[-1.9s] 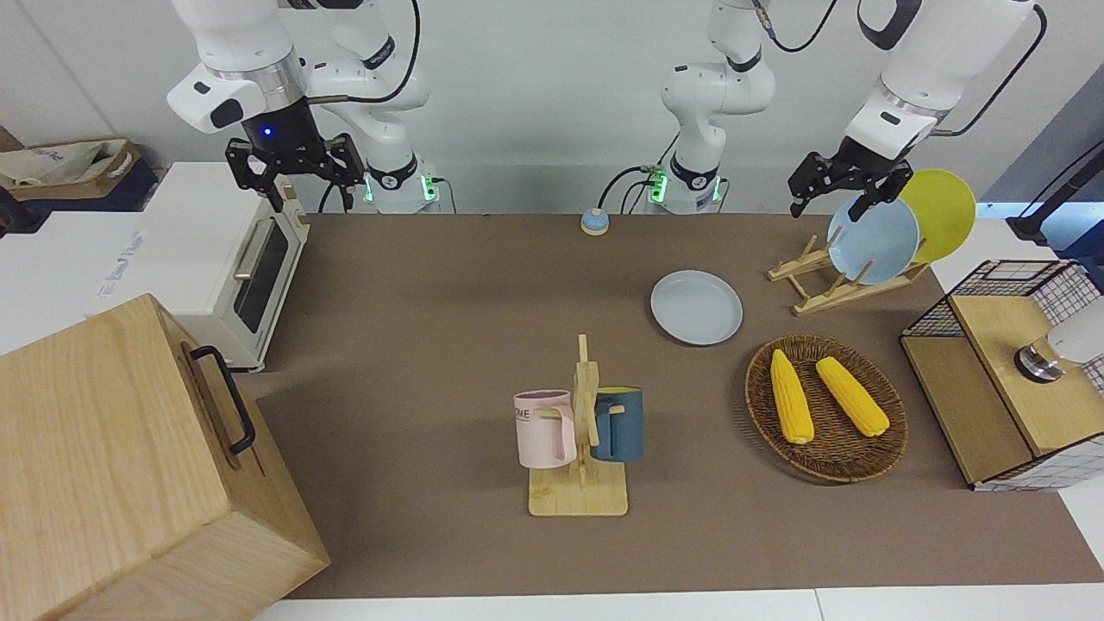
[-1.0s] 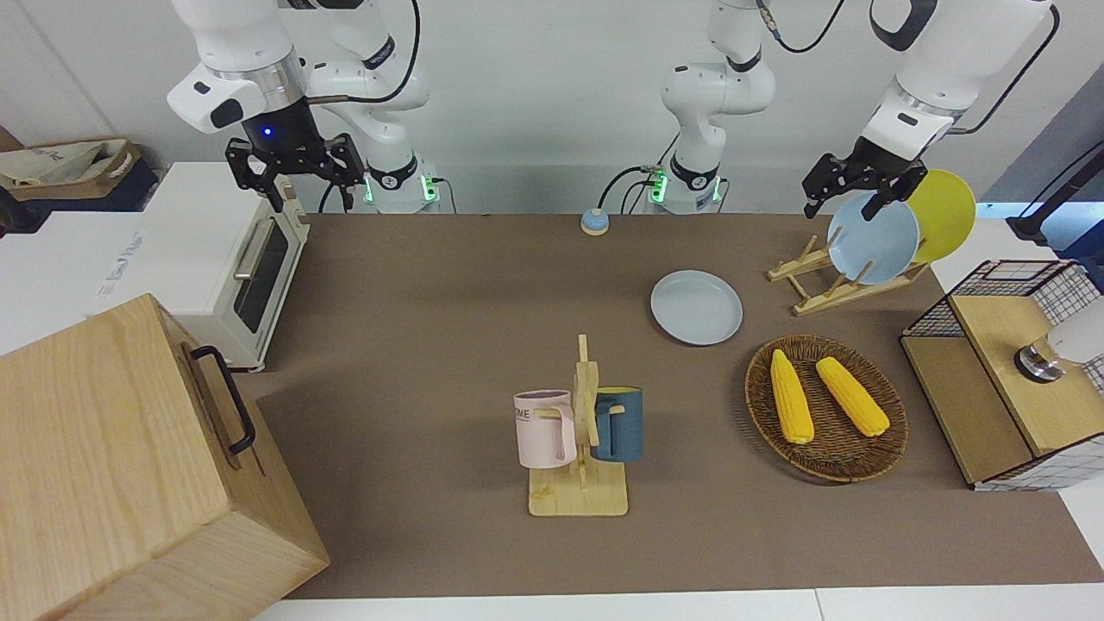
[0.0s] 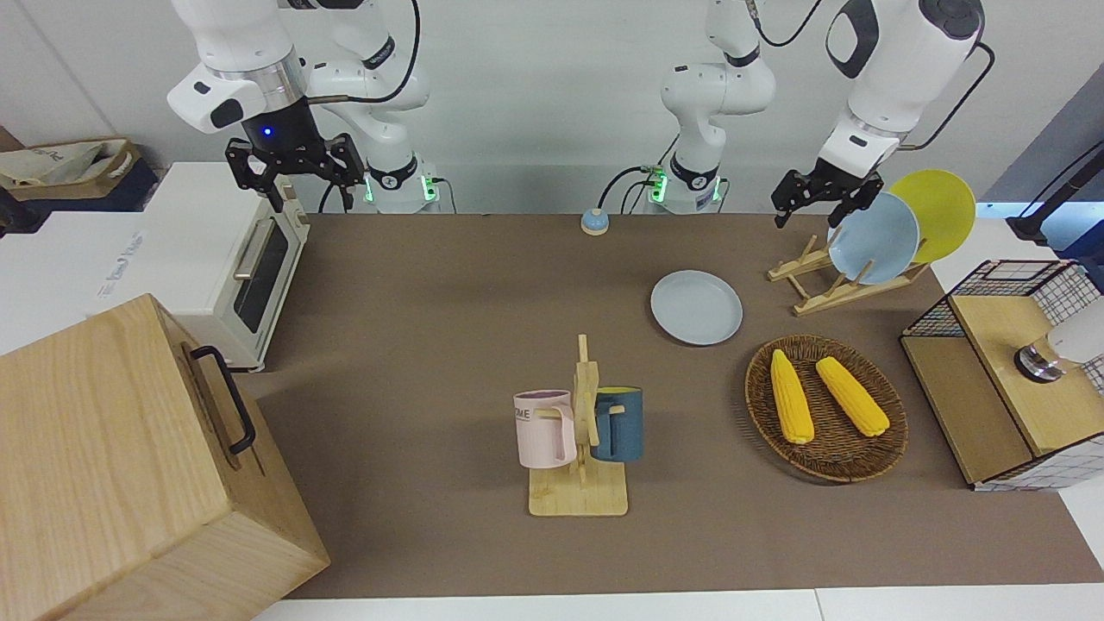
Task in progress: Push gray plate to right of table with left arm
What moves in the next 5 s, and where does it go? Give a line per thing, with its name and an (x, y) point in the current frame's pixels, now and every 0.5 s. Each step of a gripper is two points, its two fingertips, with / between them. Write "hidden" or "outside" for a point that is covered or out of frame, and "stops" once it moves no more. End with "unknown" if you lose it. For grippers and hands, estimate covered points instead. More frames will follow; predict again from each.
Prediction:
gray plate: (697, 307) (697, 307) (697, 307) (697, 307) (697, 307) (697, 307) (697, 307) (677, 309) (650, 309) (618, 307) (573, 307)
right gripper: (780, 226)/(833, 228) (760, 259)/(808, 259) (741, 284)/(787, 283) (726, 297)/(769, 296) (722, 303)/(756, 301) (726, 305)/(748, 304) (730, 307)/(739, 306) (711, 307)/(717, 307) (685, 305)/(690, 305) (652, 302)/(658, 302) (607, 302)/(612, 302)

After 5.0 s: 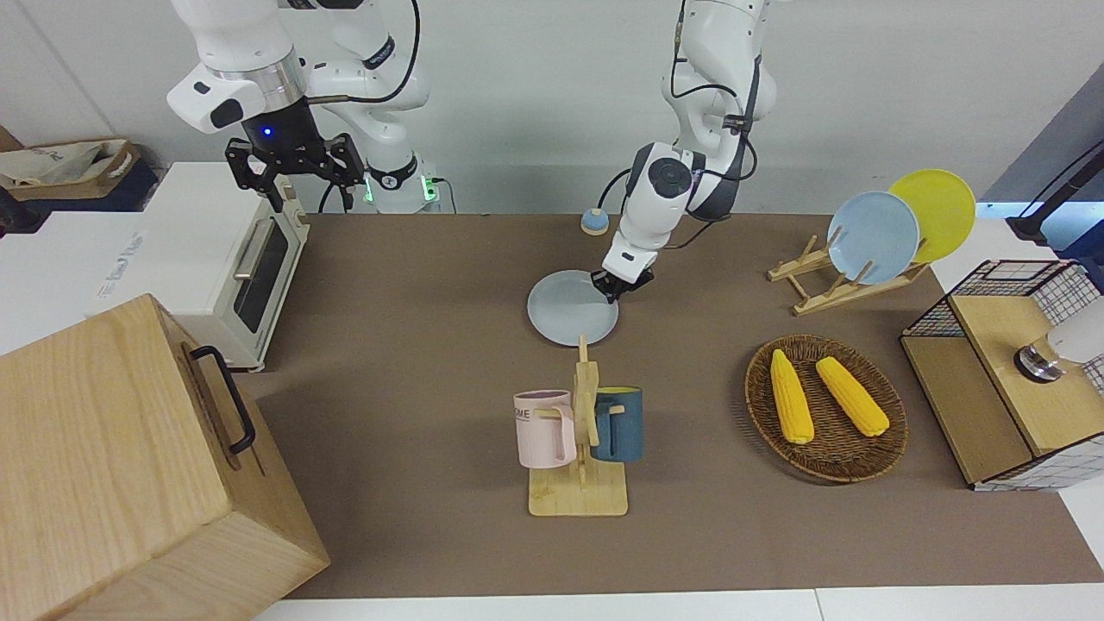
gray plate: (573, 307) (540, 307) (512, 305) (500, 305) (488, 305) stops
right gripper: (607, 302)/(612, 302) (576, 300)/(581, 300) (547, 295)/(552, 295) (535, 295)/(540, 295) (524, 295)/(529, 295) (516, 296)/(526, 295) (508, 297)/(538, 291) (521, 296)/(565, 286) (585, 283)/(633, 275) (678, 269)/(728, 264) (759, 257)/(812, 255)

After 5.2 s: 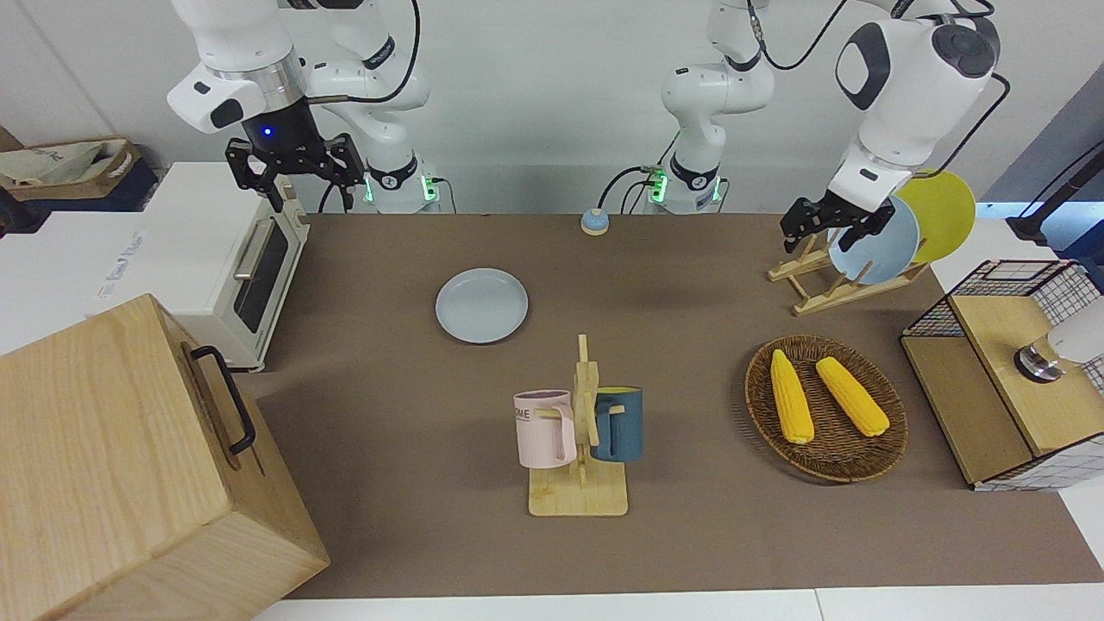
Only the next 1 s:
right gripper: (788, 252)/(844, 250) (827, 232)/(886, 234) (828, 231)/(887, 233)

